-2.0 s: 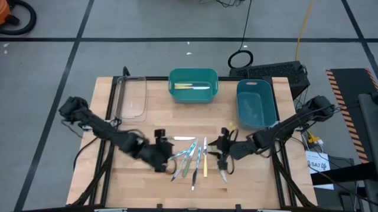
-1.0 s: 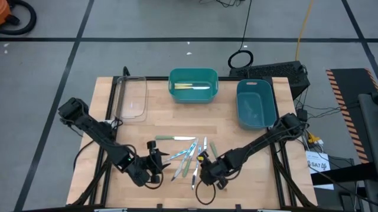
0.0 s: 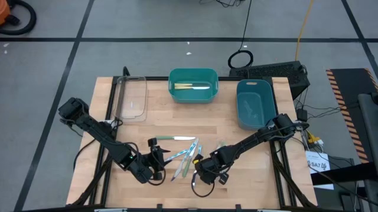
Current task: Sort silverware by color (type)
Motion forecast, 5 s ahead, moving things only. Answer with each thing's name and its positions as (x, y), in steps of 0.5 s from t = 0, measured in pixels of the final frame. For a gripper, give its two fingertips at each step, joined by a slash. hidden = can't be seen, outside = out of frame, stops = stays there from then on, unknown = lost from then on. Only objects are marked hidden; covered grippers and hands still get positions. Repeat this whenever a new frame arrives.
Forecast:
yellow-handled knife: (210, 158) (206, 154) (206, 156) (203, 155) (199, 155) (196, 163) (198, 169) stops
robot's left gripper: (171, 152)/(172, 160) (171, 152)/(172, 161) (172, 149)/(173, 157) (175, 142)/(177, 150) (179, 148)/(180, 157) (190, 157)/(191, 166) (195, 164)/(195, 174) (196, 166)/(196, 169) stops
robot's right gripper: (205, 175)/(203, 173) (198, 172)/(196, 170) (190, 169)/(189, 167) (188, 156)/(188, 153) (183, 158)/(184, 155) (177, 166)/(178, 163) (180, 173)/(180, 169) (181, 174)/(181, 170) (190, 175)/(192, 165) (199, 172)/(200, 161) (195, 167)/(196, 157)

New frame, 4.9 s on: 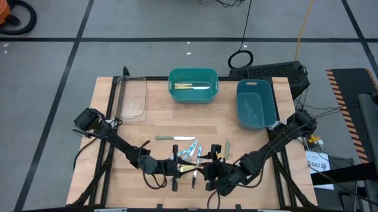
yellow-handled knife: (200, 167) (200, 167) (202, 163) (200, 152) (196, 123) (195, 98) (197, 88) (194, 89) (193, 93) stops
robot's left gripper: (196, 166)/(196, 169) (196, 166)/(196, 169) (195, 159)/(196, 168) (188, 160)/(190, 170) (182, 160)/(184, 169) (181, 152)/(184, 161) (181, 149)/(184, 159) (181, 149)/(184, 158) (181, 150)/(184, 159) (181, 150)/(184, 159) (180, 153)/(183, 162)
robot's right gripper: (196, 167)/(198, 157) (195, 165)/(195, 163) (195, 164)/(196, 162) (194, 150)/(194, 148) (191, 123)/(191, 121) (188, 96)/(188, 94) (192, 86)/(192, 84) (193, 91)/(193, 89) (193, 93)/(193, 90) (193, 93)/(195, 85) (205, 115)/(205, 107)

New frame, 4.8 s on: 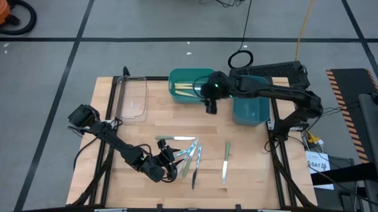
robot's left gripper: (181, 151)/(184, 160) (179, 155)/(182, 164) (179, 156)/(182, 165) (179, 156)/(182, 165) (179, 148)/(182, 157) (173, 141)/(173, 149) (169, 133)/(169, 142) (169, 135)/(169, 140) stops
robot's right gripper: (199, 101)/(200, 93) (209, 137)/(209, 128) (219, 165)/(219, 156) (222, 161)/(222, 153) (218, 161)/(219, 153) (219, 163)/(219, 154) (219, 162)/(219, 154) (219, 162)/(219, 154) (219, 162)/(219, 154) (218, 159)/(218, 151) (217, 158)/(218, 150)

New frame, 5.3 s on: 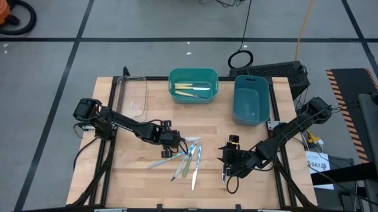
green-handled knife: (180, 139) (184, 142) (187, 145) (189, 147) (190, 147) (191, 146) (190, 145) (188, 143) (188, 136) (183, 120) (177, 102)
robot's left gripper: (174, 138)/(174, 140) (181, 143)/(181, 145) (182, 144)/(182, 146) (182, 145)/(182, 147) (183, 146)/(183, 148) (184, 146)/(184, 148) (184, 144)/(184, 146) (181, 142)/(181, 144) (182, 134)/(182, 136) (182, 123)/(182, 126) (166, 103)/(167, 106)
robot's right gripper: (217, 158)/(218, 150) (213, 156)/(214, 147) (208, 152)/(210, 144) (209, 154)/(210, 146) (212, 158)/(213, 149) (211, 159)/(213, 150) (212, 159)/(213, 150) (215, 164)/(215, 155) (221, 157)/(221, 149) (220, 145)/(220, 137) (220, 145)/(221, 137)

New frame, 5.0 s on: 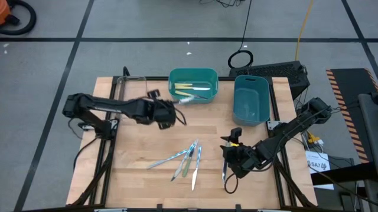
green-handled knife: (177, 102) (146, 91) (136, 91) (133, 94) (133, 96) (133, 102) stops
robot's left gripper: (166, 103)/(167, 106) (141, 92)/(143, 94) (131, 98)/(133, 99) (129, 99)/(131, 100) (129, 100)/(132, 101) (129, 100)/(132, 101) (141, 100)/(144, 101) (160, 111)/(162, 114) (165, 122)/(167, 125) stops
robot's right gripper: (220, 145)/(221, 137) (219, 145)/(220, 137) (219, 143)/(220, 136) (219, 143)/(220, 136) (219, 143)/(220, 136) (218, 143)/(220, 136) (217, 145)/(218, 137) (219, 155)/(219, 146) (225, 157)/(222, 152) (229, 154)/(225, 151) (230, 154)/(229, 153)

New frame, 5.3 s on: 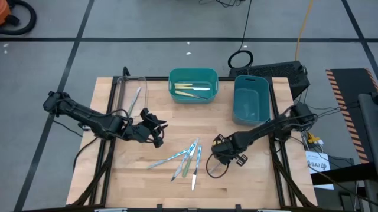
green-handled knife: (222, 159) (218, 164) (218, 164) (217, 164) (216, 165) (212, 174) (211, 179) (210, 180) (208, 177) (201, 167) (202, 164)
robot's left gripper: (167, 122)/(168, 125) (167, 122)/(168, 125) (167, 122)/(168, 125) (167, 122)/(168, 125) (167, 122)/(168, 125) (168, 122)/(170, 125) (172, 124)/(173, 127) (172, 125)/(174, 128) (173, 126)/(174, 129) (185, 140)/(186, 143) (189, 152)/(189, 156)
robot's right gripper: (227, 156)/(226, 155) (221, 159)/(221, 159) (221, 162)/(219, 157) (224, 162)/(222, 159) (221, 162)/(220, 161) (217, 161)/(217, 161) (222, 162)/(222, 162) (225, 180)/(224, 172) (224, 177)/(223, 170) (218, 164)/(218, 164) (215, 162)/(215, 162)

